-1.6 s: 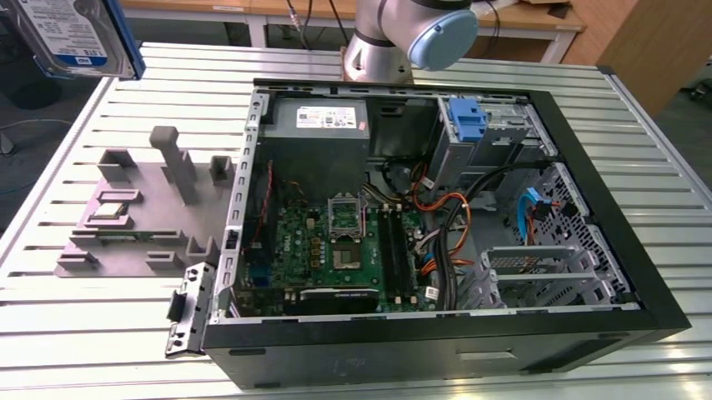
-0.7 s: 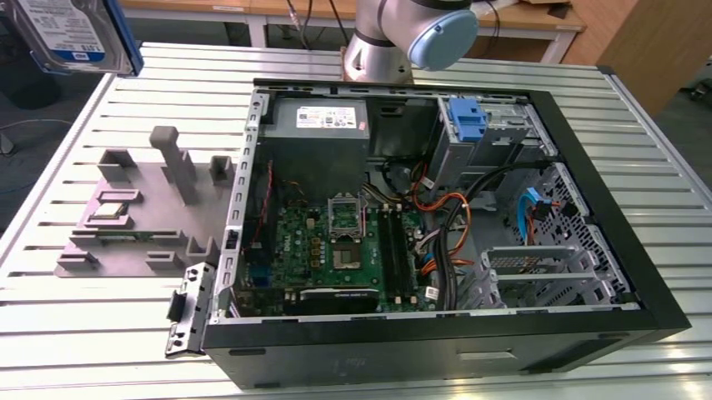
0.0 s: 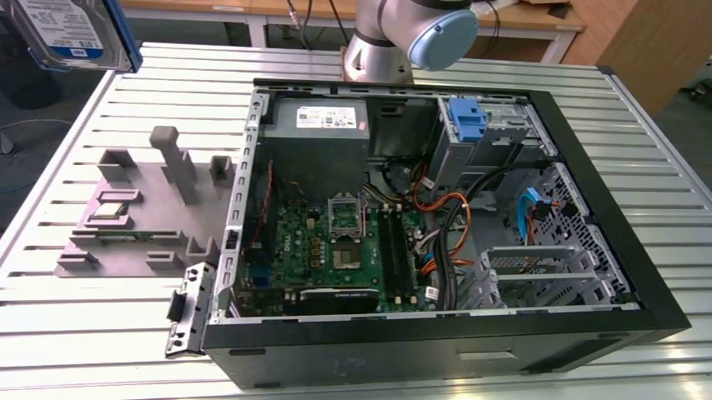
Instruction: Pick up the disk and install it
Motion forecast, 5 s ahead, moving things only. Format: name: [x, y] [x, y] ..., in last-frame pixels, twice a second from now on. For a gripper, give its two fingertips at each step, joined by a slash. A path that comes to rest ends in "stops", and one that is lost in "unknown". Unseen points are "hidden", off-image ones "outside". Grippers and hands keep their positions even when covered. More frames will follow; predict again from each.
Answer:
hard disk in blue caddy: [67, 20] [73, 20] [81, 20] [91, 21] [103, 21] [116, 21] [130, 22] [144, 22] [156, 22] [169, 23] [182, 23]

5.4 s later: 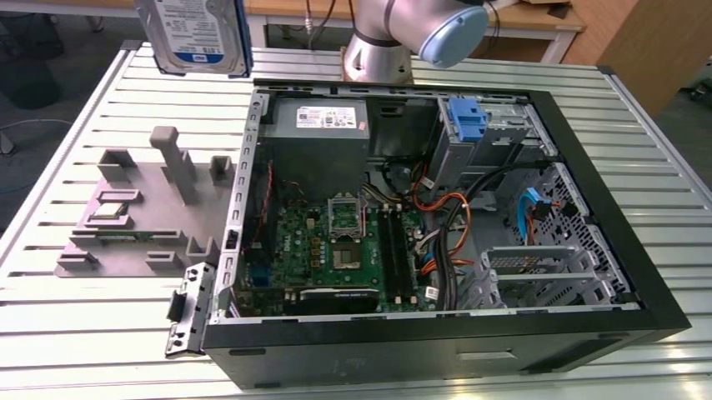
hard disk in blue caddy: [192, 23] [206, 24] [221, 24] [236, 24] [247, 25] [257, 25] [268, 25] [275, 26] [274, 28] stops

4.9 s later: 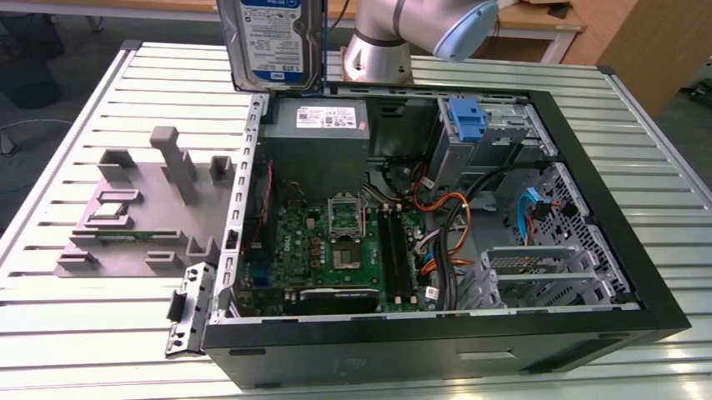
hard disk in blue caddy: [273, 33] [273, 33] [276, 34] [284, 34] [298, 34] [313, 35] [330, 35] [346, 36] [362, 36] [377, 37] [388, 37]

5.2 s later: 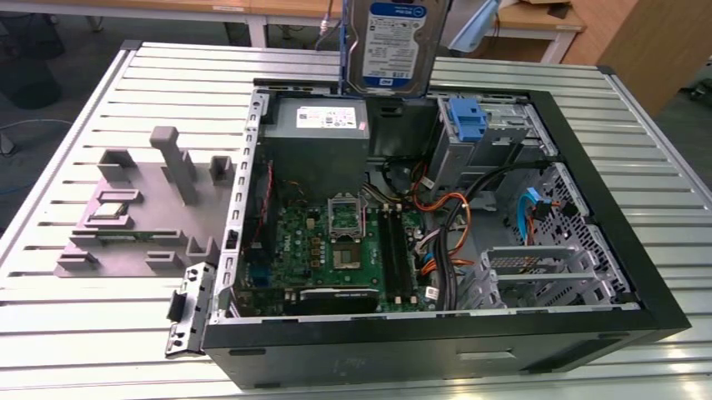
hard disk in blue caddy: [393, 38] [402, 38] [408, 40] [409, 42] [410, 45] [412, 49] [414, 54] [416, 59] [418, 64] [421, 70] [423, 77]
black two-finger gripper: outside outside [420, 3]/[418, 0] [421, 6]/[419, 0] [422, 10]/[420, 1] [424, 16]/[422, 3] [426, 22]/[423, 9] [428, 29]/[425, 15] [431, 36]/[427, 21] [433, 43]/[429, 28] [435, 50]/[431, 34]

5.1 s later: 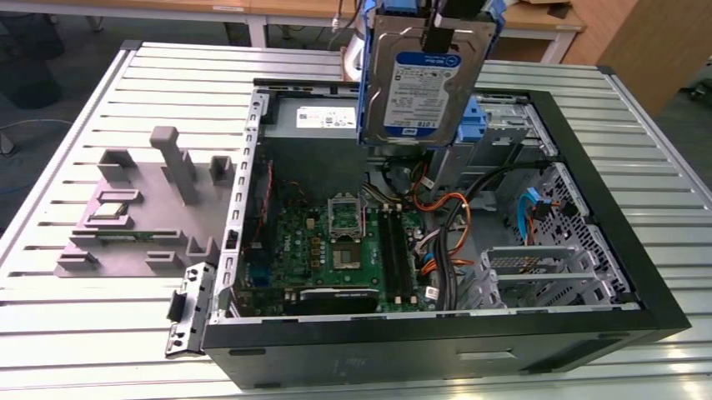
hard disk in blue caddy: [424, 78] [426, 87] [429, 96] [432, 105] [434, 114] [437, 122] [440, 131] [442, 139] [445, 146] stops
black two-finger gripper: [435, 51]/[432, 36] [438, 61]/[435, 45] [441, 71]/[437, 54] [445, 81]/[440, 64] [448, 91]/[443, 73] [451, 100]/[446, 81] [454, 109]/[449, 90] [457, 117]/[452, 98] [459, 126]/[455, 106] stops

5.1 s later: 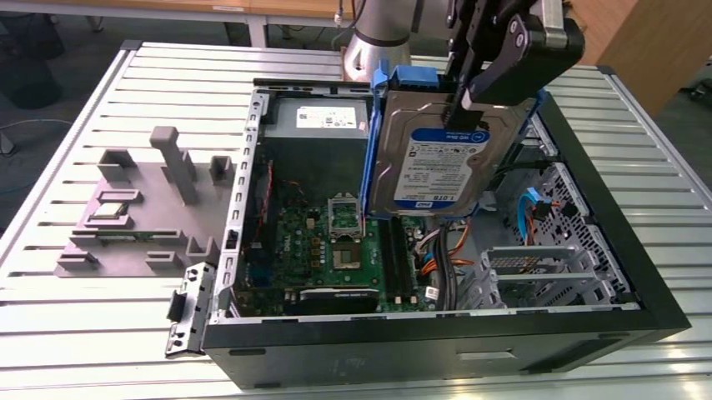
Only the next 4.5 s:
hard disk in blue caddy: [446, 149] [450, 149] [459, 149] [476, 150] [494, 150] [512, 151] [521, 155] [528, 163] [534, 174] [539, 182]
black two-finger gripper: [461, 129]/[456, 109] [465, 130]/[460, 110] [475, 130]/[470, 110] [495, 131]/[489, 111] [515, 132]/[508, 112] [535, 133]/[527, 113] [546, 138]/[538, 118] [555, 147]/[547, 127] [562, 159]/[553, 138] [568, 169]/[559, 147]

